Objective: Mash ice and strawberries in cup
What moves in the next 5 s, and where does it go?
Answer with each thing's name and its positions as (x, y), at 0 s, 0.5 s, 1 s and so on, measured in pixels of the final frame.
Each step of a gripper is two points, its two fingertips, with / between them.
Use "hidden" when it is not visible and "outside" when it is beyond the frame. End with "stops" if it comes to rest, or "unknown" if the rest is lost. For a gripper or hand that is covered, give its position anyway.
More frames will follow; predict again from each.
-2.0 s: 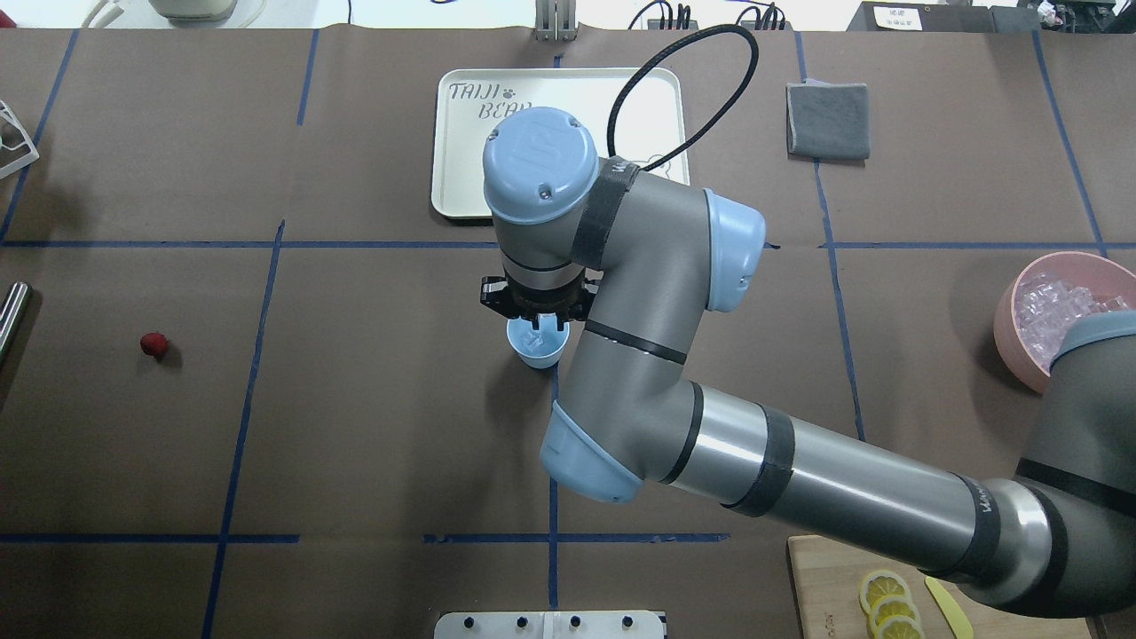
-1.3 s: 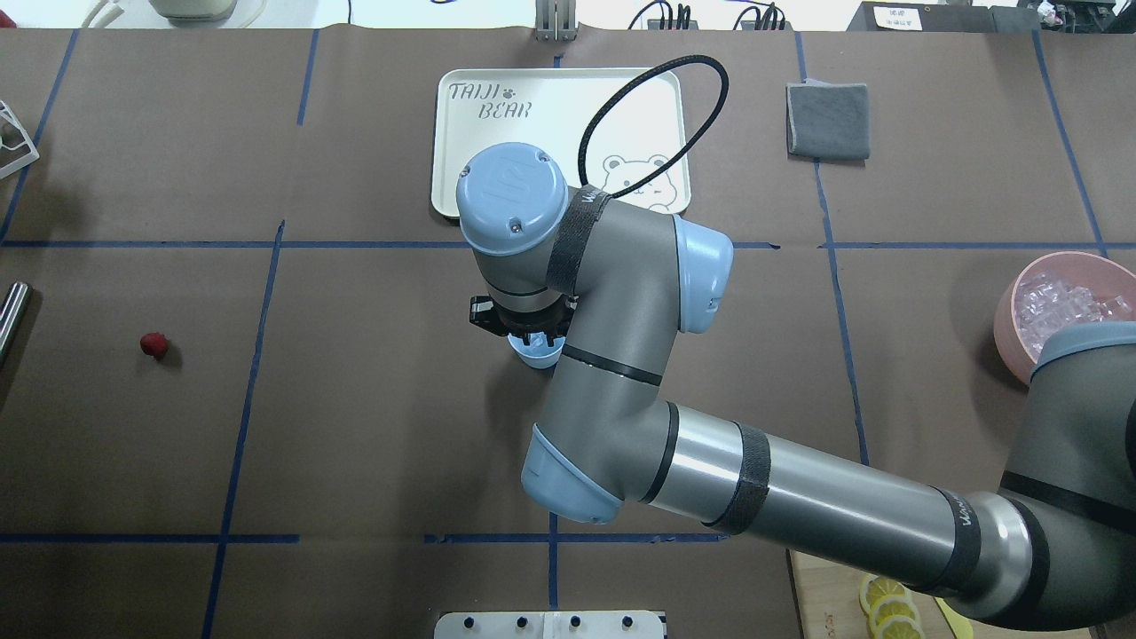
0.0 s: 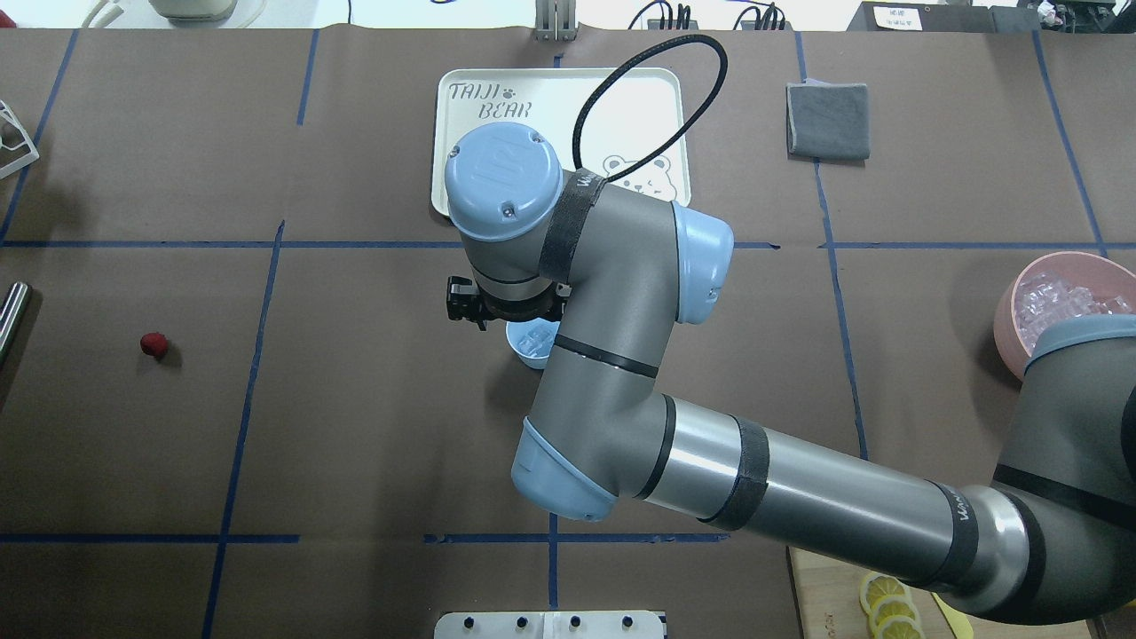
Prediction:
robot's left gripper: outside outside outside/(34, 257) (69, 299)/(144, 296) (129, 310)/(195, 307) (126, 324)/(190, 321) (123, 331)/(188, 328) (127, 337)/(191, 335) (132, 339)/(190, 337) (152, 340)/(176, 339) (154, 338)/(176, 337)
robot's right gripper: (489, 321)/(564, 323) (550, 276)/(627, 279) (697, 219)/(775, 217) (868, 195)/(943, 184) (1048, 189)/(1119, 171) (1097, 199)/outside (1099, 199)/outside (1099, 199)/outside (1098, 197)/outside (1098, 195)/outside (1125, 189)/outside

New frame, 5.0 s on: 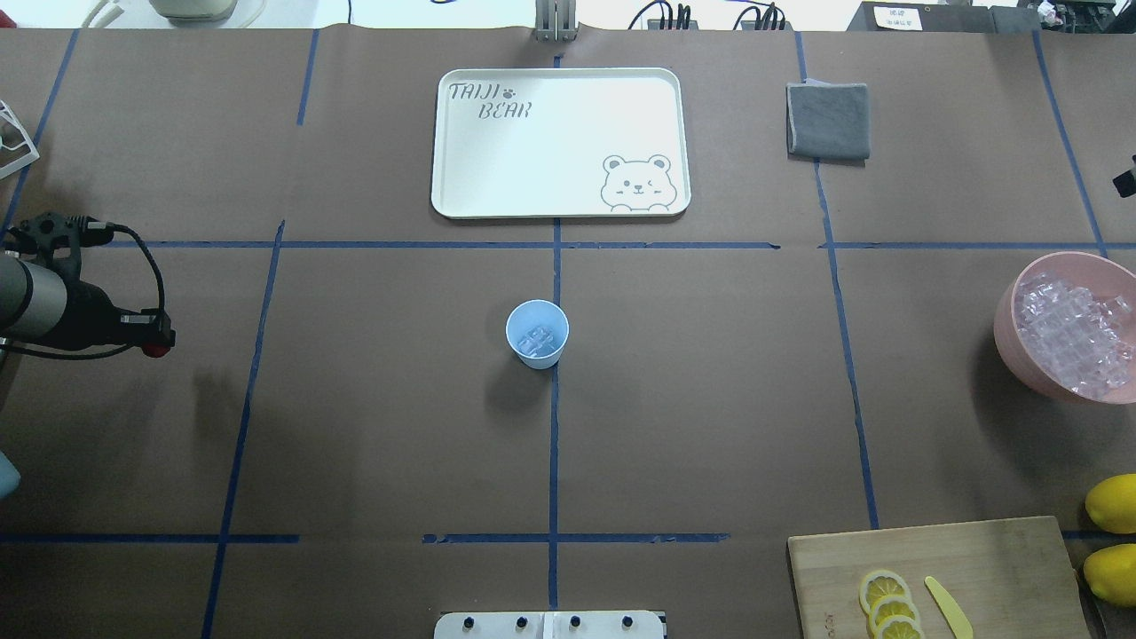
red strawberry: (154, 344) (271, 314) (387, 283) (471, 292) (515, 312) (532, 314) (537, 312) (536, 315) (535, 322) stops
robot's left gripper: (153, 339)/(175, 338) (226, 289)/(251, 286) (374, 270)/(399, 263) (464, 296)/(489, 289) (510, 312)/(534, 305) (527, 314)/(550, 307) (529, 312)/(551, 306) (517, 315)/(557, 304) (489, 313)/(559, 293) (371, 267)/(447, 262) (185, 237)/(260, 248)
robot's right gripper: (1122, 189)/outside outside outside outside outside outside outside stops

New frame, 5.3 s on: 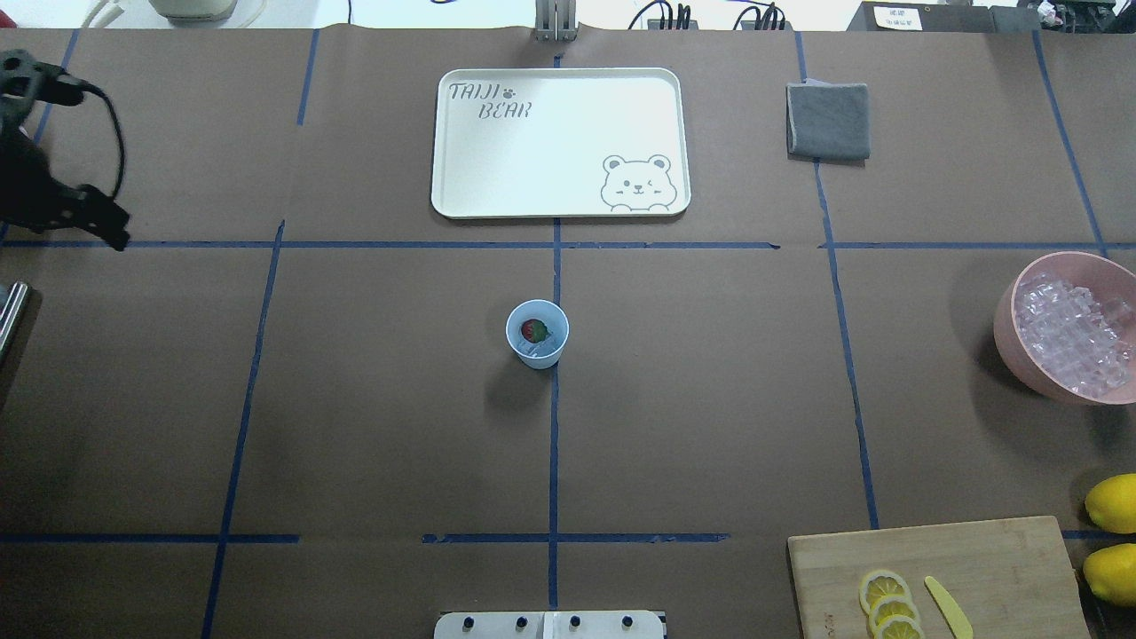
robot's left gripper: (59, 227)/(134, 244) outside outside outside/(32, 307) outside/(25, 324) outside/(31, 324) outside/(34, 326) outside/(45, 329) outside/(43, 331) (1, 330)/(35, 332) (12, 324)/(32, 325)

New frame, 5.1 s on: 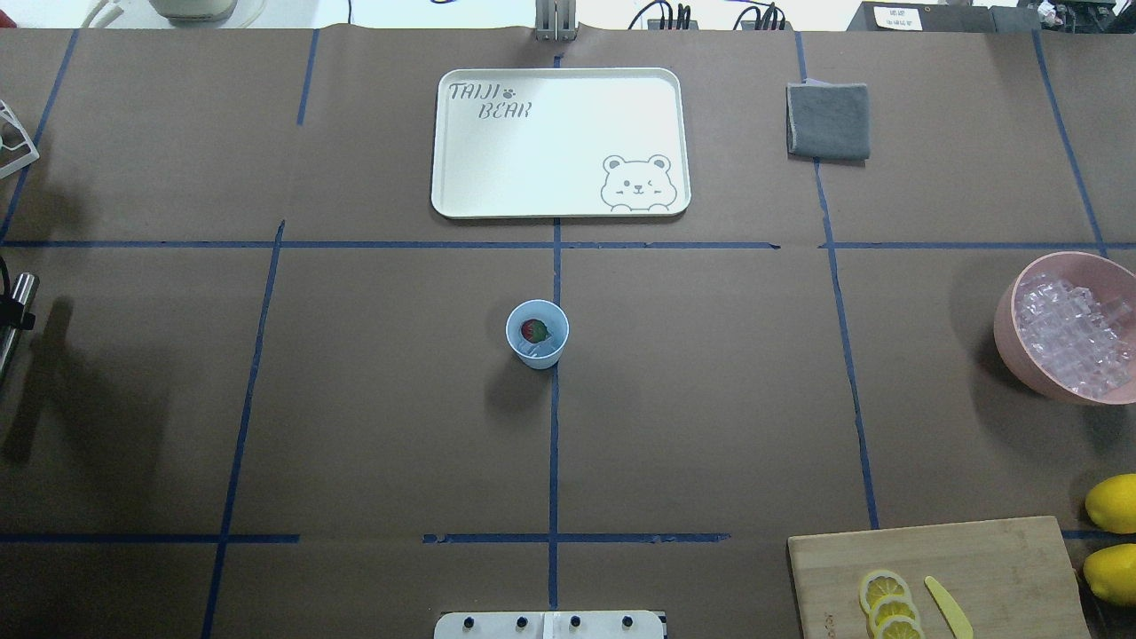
steel muddler with black tip: (7, 341) (19, 261) (110, 175) (286, 133) (400, 167) (467, 208) (518, 245) (506, 225) (510, 226) (516, 241) (522, 258)
robot's left gripper: (12, 318)/(32, 319) (21, 237)/(39, 238) (126, 141)/(145, 146) (303, 95)/(324, 102) (397, 108)/(419, 114) (475, 201)/(497, 208) (510, 202)/(533, 210) (502, 187)/(524, 195) (503, 187)/(525, 194) (510, 220)/(532, 227) (517, 229)/(539, 236)

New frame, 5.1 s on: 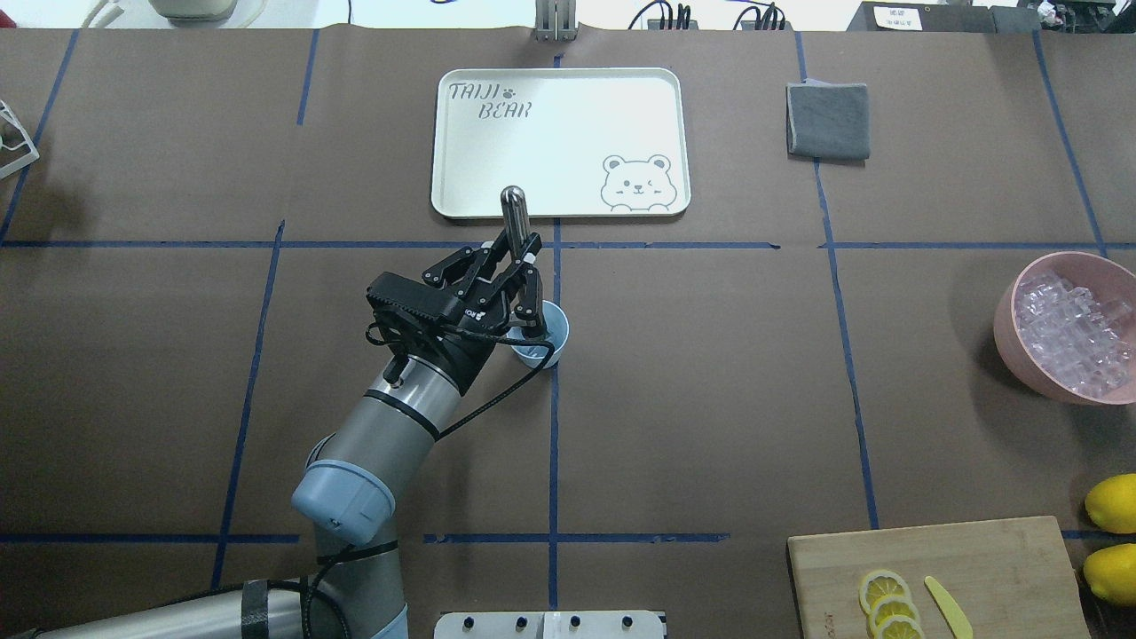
steel muddler with black tip: (524, 263) (528, 268) (533, 274) (542, 268) (551, 244) (526, 164) (407, 123) (249, 150) (46, 192) (0, 199) hidden
robot's left gripper: (518, 230)/(540, 237) (524, 235)/(546, 242) (529, 245)/(550, 252) (537, 242)/(558, 249) (550, 212)/(574, 220) (529, 113)/(553, 123) (420, 81)/(438, 85) (255, 111)/(272, 108) (56, 166)/(75, 161) outside/(3, 235) outside

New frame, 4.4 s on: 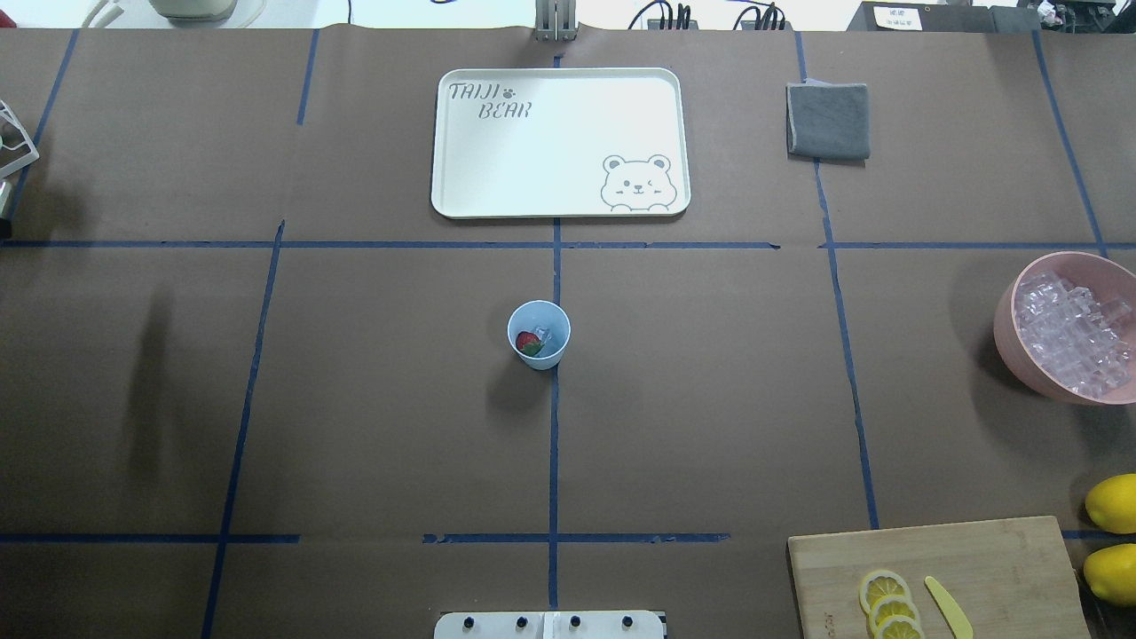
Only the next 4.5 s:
steel muddler with black tip: (0, 199) hidden hidden (2, 295) (5, 327) stops
robot's left gripper: outside/(12, 227) outside outside/(7, 287) outside/(3, 295) outside/(18, 296) outside outside outside outside outside

